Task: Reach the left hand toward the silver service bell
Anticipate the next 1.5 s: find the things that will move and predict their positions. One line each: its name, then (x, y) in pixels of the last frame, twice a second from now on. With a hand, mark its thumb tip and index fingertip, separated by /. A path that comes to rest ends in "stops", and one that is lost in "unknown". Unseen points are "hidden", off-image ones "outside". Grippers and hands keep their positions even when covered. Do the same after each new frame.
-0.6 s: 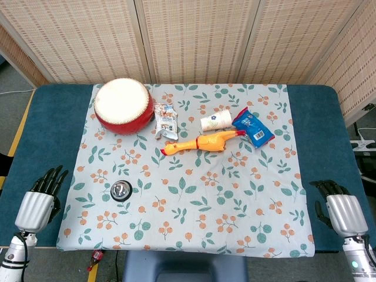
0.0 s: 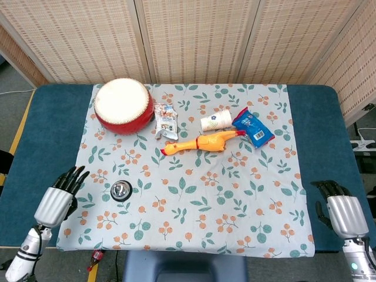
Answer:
left five-fingered robot hand: (74, 197)/(89, 172) (109, 191)/(123, 169) (120, 197)/(134, 176) (113, 197)/(129, 175)

